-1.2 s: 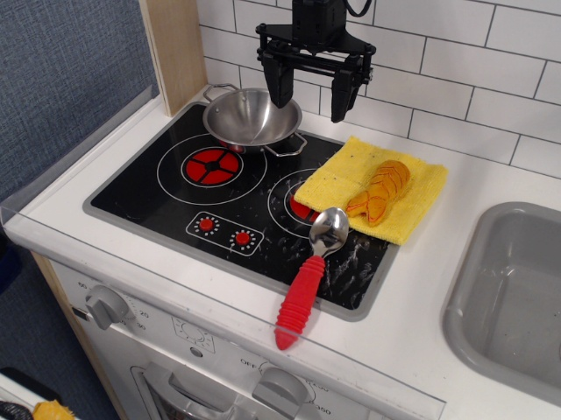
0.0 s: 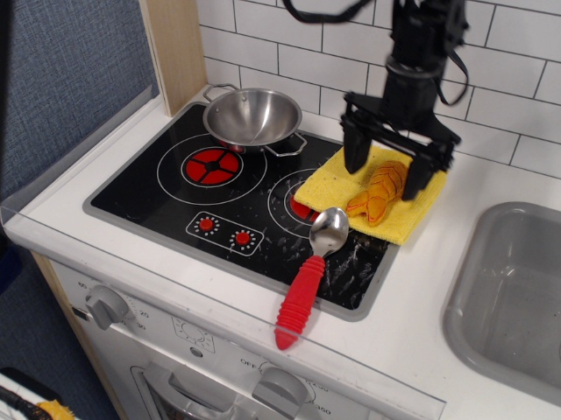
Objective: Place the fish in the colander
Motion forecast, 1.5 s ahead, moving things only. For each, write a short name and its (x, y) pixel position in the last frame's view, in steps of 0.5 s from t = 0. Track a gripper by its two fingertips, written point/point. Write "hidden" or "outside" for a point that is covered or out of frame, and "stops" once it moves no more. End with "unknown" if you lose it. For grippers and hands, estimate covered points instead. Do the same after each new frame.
orange toy fish: (380, 191) (380, 191) (336, 128) (284, 78)
black robot gripper: (352, 172)/(408, 199) (364, 189)/(400, 207) (325, 127)/(355, 140) (273, 77)/(303, 87)

